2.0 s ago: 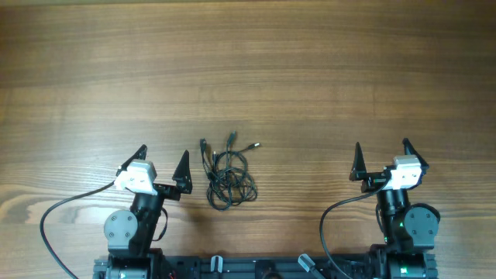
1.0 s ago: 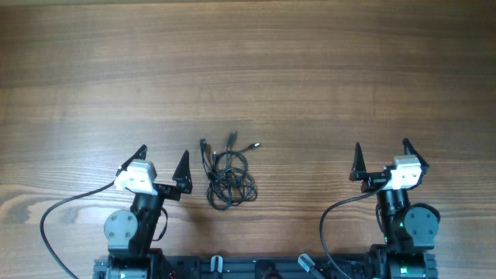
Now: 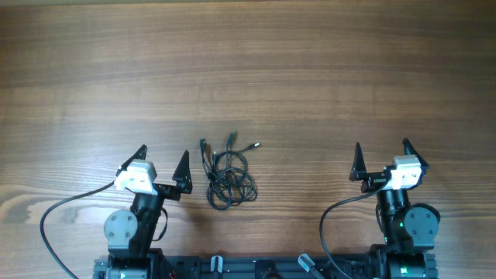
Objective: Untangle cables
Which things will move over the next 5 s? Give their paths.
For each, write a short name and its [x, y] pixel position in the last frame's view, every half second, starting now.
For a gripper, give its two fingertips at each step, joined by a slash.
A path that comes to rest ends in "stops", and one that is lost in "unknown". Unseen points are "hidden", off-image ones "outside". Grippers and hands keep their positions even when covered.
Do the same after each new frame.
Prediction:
robot's left gripper: [146, 145]/[185, 151] [146, 145]/[185, 151] [146, 145]/[185, 151] [146, 145]/[185, 151] [146, 145]/[185, 151] [147, 145]/[186, 151] [147, 155]/[186, 159] [154, 151]/[193, 145] [179, 161]/[216, 160] [193, 180]/[231, 180] [212, 193]/[250, 193]

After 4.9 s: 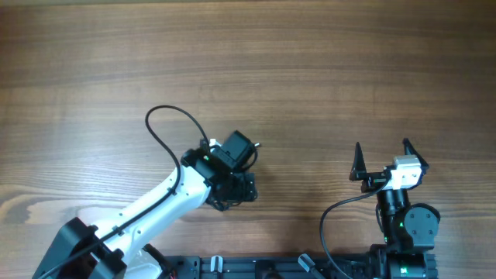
tangled black cables: [229, 175] [229, 175] [229, 175] [238, 173] [246, 171] [248, 167] stops
robot's left gripper: [209, 192]/[246, 192] [211, 201]/[247, 195] [207, 184]/[243, 179] [219, 159]/[254, 165] [250, 132]/[280, 150] [225, 128]/[261, 143] [211, 183]/[248, 187] [223, 184]/[257, 187] [209, 185]/[245, 185] [198, 181]/[235, 179] [196, 187]/[233, 184]

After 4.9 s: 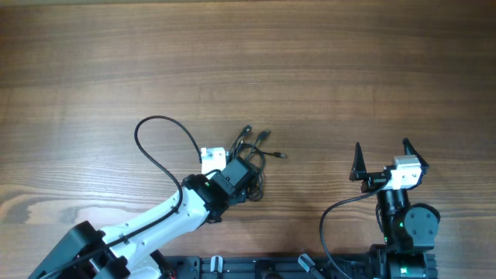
tangled black cables: [249, 165] [248, 165] [248, 157] [248, 146] [273, 150] [301, 157] [304, 156] [307, 155] [308, 147] [313, 145] [321, 155]
robot's left gripper: [196, 186]/[233, 184] [196, 189]/[231, 186] [213, 179]/[232, 176] [224, 165]/[224, 165] [237, 118]/[237, 118] [287, 157]/[287, 158] [287, 158]/[287, 158] [295, 152]/[295, 152] [298, 143]/[298, 143] [305, 142]/[305, 142] [321, 169]/[321, 169]
robot's right gripper: [358, 143]/[403, 140] [358, 143]/[403, 140] [358, 143]/[403, 140] [358, 143]/[403, 140] [358, 143]/[403, 140] [358, 144]/[403, 139] [352, 145]/[379, 139] [340, 131]/[347, 118] [330, 151]/[327, 143] [327, 146]/[324, 142] [327, 145]/[325, 142]

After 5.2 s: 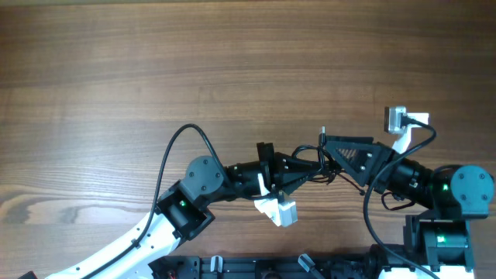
tangled black cables: [324, 161] [322, 160] [316, 154] [313, 152] [312, 151] [311, 150] [309, 144] [314, 147] [313, 146] [311, 148] [298, 132]
robot's left gripper: [321, 168]/[321, 168] [318, 159]/[318, 159] [306, 145]/[306, 145] [307, 146]/[307, 146] [313, 149]/[313, 149] [317, 147]/[317, 147] [310, 131]/[310, 131] [319, 147]/[319, 147] [318, 144]/[318, 144] [319, 147]/[319, 147] [318, 141]/[318, 141]
robot's right gripper: [326, 145]/[325, 140] [323, 135]/[324, 131] [325, 131]/[326, 130] [323, 133]/[323, 132] [322, 133]/[322, 133] [315, 132]/[315, 132] [312, 133]/[313, 131] [323, 131]/[325, 124] [322, 133]/[323, 127] [322, 142]/[320, 132] [323, 150]/[320, 137]

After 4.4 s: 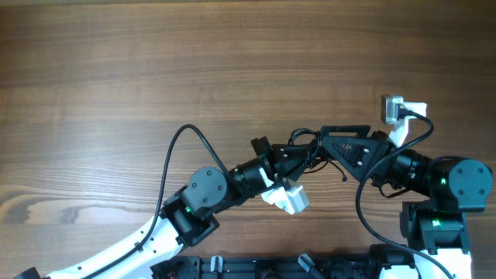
tangled black cables: [314, 151] [300, 135] [287, 119] [284, 114] [298, 125] [312, 136] [309, 143] [302, 150] [290, 169] [294, 193] [312, 197]
robot's left gripper: [319, 147]/[319, 147] [320, 146]/[320, 147] [317, 137]/[317, 137] [277, 100]/[277, 100] [311, 127]/[311, 127] [318, 135]/[318, 135] [286, 108]/[286, 108] [307, 135]/[307, 135] [283, 159]/[283, 159] [285, 186]/[285, 186] [311, 211]/[311, 211]
robot's right gripper: [323, 141]/[321, 132] [323, 149]/[320, 137] [322, 150]/[319, 139] [316, 155]/[319, 132] [306, 175]/[310, 143] [309, 151]/[309, 151] [308, 146]/[329, 130] [315, 145]/[340, 131] [319, 151]/[346, 130] [306, 187]/[324, 146] [310, 174]/[331, 134]

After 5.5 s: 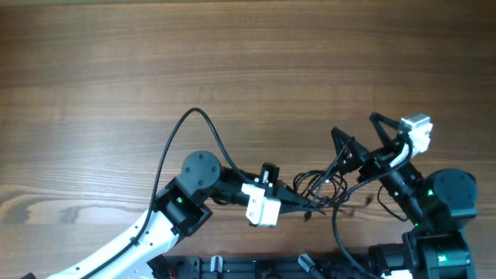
tangled black cables: [323, 188] [310, 170] [296, 152] [281, 150] [294, 135] [294, 135] [297, 134] [298, 134] [298, 134] [309, 137] [301, 139]
robot's left gripper: [316, 209]/[316, 209] [317, 217]/[317, 217] [306, 142]/[307, 142] [265, 127]/[284, 140] [229, 131]/[266, 147] [232, 138]/[265, 143] [257, 140]/[277, 146] [267, 144]/[285, 151] [269, 142]/[285, 148] [290, 140]/[290, 140] [293, 133]/[293, 133]
robot's right gripper: [336, 128]/[372, 114] [344, 135]/[381, 134] [332, 153]/[365, 156] [328, 152]/[362, 154] [329, 151]/[362, 153] [329, 151]/[362, 152] [329, 151]/[362, 152] [329, 151]/[362, 152] [329, 151]/[362, 153] [327, 155]/[360, 155] [320, 155]/[351, 149]

